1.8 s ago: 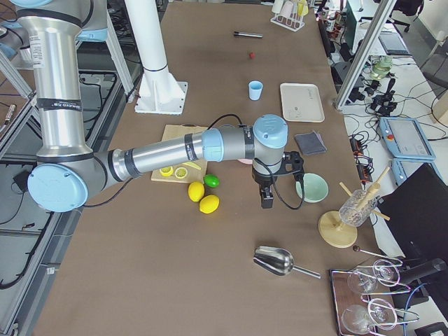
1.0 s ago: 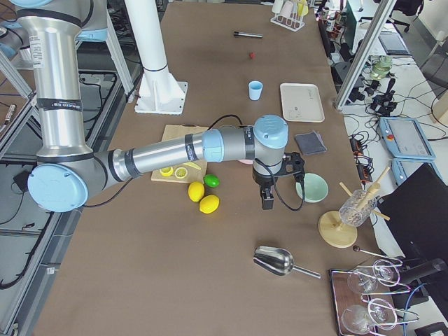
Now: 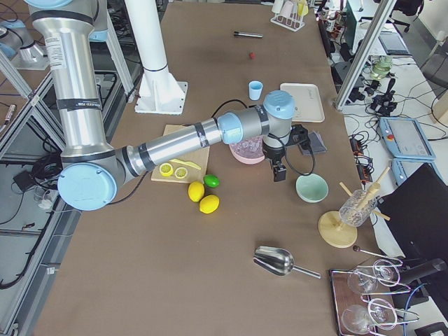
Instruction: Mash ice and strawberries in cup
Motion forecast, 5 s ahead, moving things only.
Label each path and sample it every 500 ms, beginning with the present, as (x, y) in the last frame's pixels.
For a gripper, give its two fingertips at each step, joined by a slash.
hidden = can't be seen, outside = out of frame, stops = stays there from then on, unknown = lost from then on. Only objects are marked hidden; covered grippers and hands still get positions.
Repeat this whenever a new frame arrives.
clear ice cube: (251, 148) (251, 148) (251, 148) (251, 148) (251, 148) (251, 147) (251, 145) (251, 143) (256, 123) (255, 100) (254, 81)
robot's right gripper: (267, 153)/(277, 171) (260, 130)/(268, 145) (254, 131)/(260, 143) (247, 135)/(254, 146) (245, 139)/(251, 149) (245, 141)/(250, 149) (247, 142)/(249, 146) (250, 140)/(252, 143) (257, 121)/(259, 124) (258, 92)/(260, 96) (254, 75)/(255, 78)

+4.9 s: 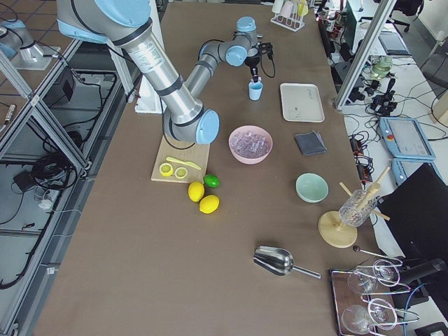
robot's right gripper: (255, 78)/(256, 81) (255, 76)/(256, 79) (256, 78)/(256, 81) (255, 78)/(256, 83) (254, 78)/(257, 89) (256, 107)/(260, 118) (253, 133)/(258, 144) (249, 140)/(254, 149) (250, 143)/(253, 148) (253, 144)/(254, 145) (252, 139)/(258, 147)

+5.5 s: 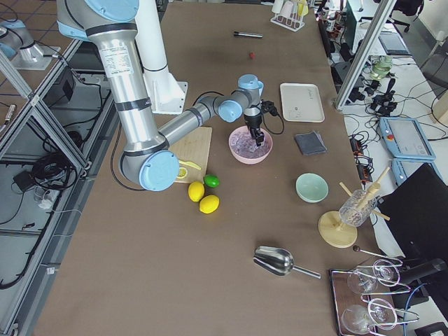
clear ice cube: (260, 145) (260, 145) (260, 145) (260, 145) (259, 126) (258, 105) (257, 87) (256, 87) (256, 86) hidden hidden
robot's right gripper: (254, 139)/(259, 146) (256, 140)/(260, 146) (255, 142)/(259, 148) (256, 144)/(258, 147) (258, 130)/(261, 134) (256, 103)/(258, 106) (256, 83)/(257, 86) (255, 80)/(256, 83) (255, 81)/(256, 84) (254, 76)/(256, 86) (258, 83)/(261, 95)

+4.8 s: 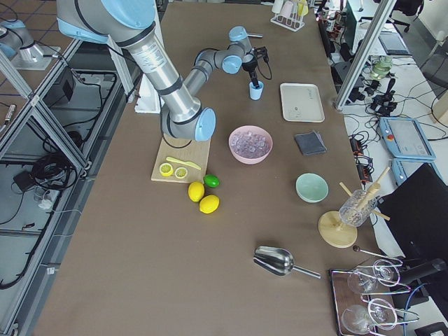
robot's left gripper: outside outside/(256, 4) (258, 15)/(257, 20) (257, 27)/(256, 33) (257, 33)/(256, 38) (257, 39)/(256, 45) (256, 50)/(256, 56) (254, 53)/(253, 59) (253, 54)/(253, 59) (253, 56)/(253, 58) (259, 56)/(259, 59)
robot's right gripper: (255, 76)/(258, 88) (260, 94)/(265, 107) (262, 123)/(270, 138) (253, 170)/(262, 190) (240, 198)/(246, 221) (236, 205)/(242, 228) (235, 206)/(241, 230) stops

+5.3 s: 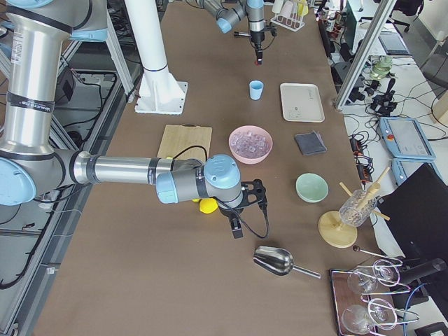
red strawberry: (258, 62) (256, 69) (255, 76) (254, 82) hidden hidden hidden hidden hidden hidden hidden
robot's left gripper: (259, 62)/(260, 64) (253, 76)/(254, 78) (253, 80)/(254, 83) (254, 80)/(255, 82) (255, 77)/(257, 81) (253, 62)/(256, 68) (254, 41)/(255, 47) (252, 30)/(251, 36) (251, 31)/(251, 37) stops
robot's right gripper: (234, 208)/(239, 233) (233, 209)/(238, 233) (232, 209)/(236, 234) (231, 209)/(236, 234) (231, 210)/(236, 234) (231, 210)/(236, 234) (230, 214)/(235, 239) stops

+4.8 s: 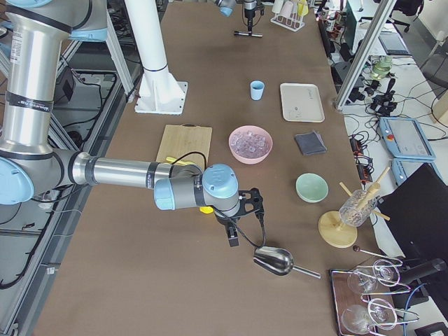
steel muddler with black tip: (248, 34) (248, 34) (249, 34) (251, 34) (265, 30) (280, 26) (286, 32) (279, 54) (275, 63) (272, 66) (272, 66)
robot's left gripper: (250, 34)/(250, 37) (250, 34)/(250, 37) (249, 36)/(249, 39) (252, 37)/(251, 38) (269, 26)/(268, 27) (289, 12)/(289, 14) (290, 35)/(289, 38) (282, 56)/(281, 60) (280, 63)/(280, 66) (276, 66)/(275, 68) (274, 66)/(273, 69)
robot's right gripper: (230, 216)/(234, 241) (230, 216)/(235, 241) (230, 216)/(235, 241) (230, 216)/(235, 241) (232, 216)/(236, 240) (236, 215)/(241, 239) (235, 217)/(240, 242) (234, 223)/(237, 249) (234, 224)/(237, 250) (231, 225)/(233, 251) (228, 226)/(230, 252)

